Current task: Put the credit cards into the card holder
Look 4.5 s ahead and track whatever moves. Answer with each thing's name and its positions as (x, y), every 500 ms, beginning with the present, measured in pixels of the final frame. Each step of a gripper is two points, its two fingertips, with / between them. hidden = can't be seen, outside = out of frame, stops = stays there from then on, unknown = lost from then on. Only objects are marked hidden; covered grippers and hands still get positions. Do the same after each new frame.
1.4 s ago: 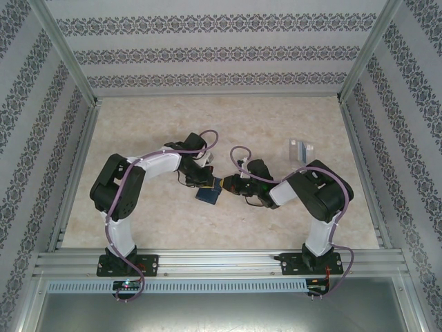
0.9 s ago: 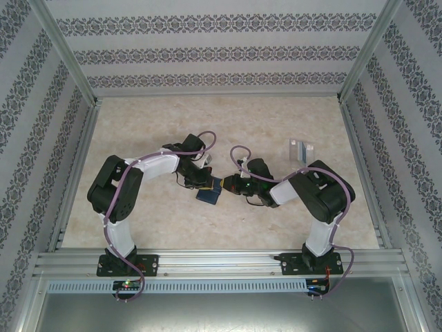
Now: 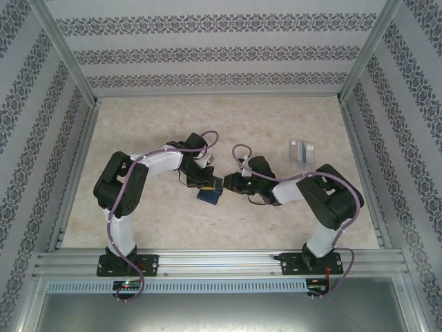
robot's left gripper: (212, 188)/(212, 188) (211, 187)/(216, 186) (195, 157)/(204, 156) (140, 166)/(165, 163) (126, 166)/(152, 165) (131, 164)/(155, 164) (129, 160)/(153, 160) stops
robot's right gripper: (222, 182)/(225, 183) (237, 168)/(242, 169) (264, 154)/(289, 151) (277, 176)/(303, 170) (289, 171)/(315, 171) (282, 162)/(307, 161) (285, 158)/(309, 157) (288, 151)/(312, 152) (289, 152)/(313, 153) (286, 150)/(310, 150)

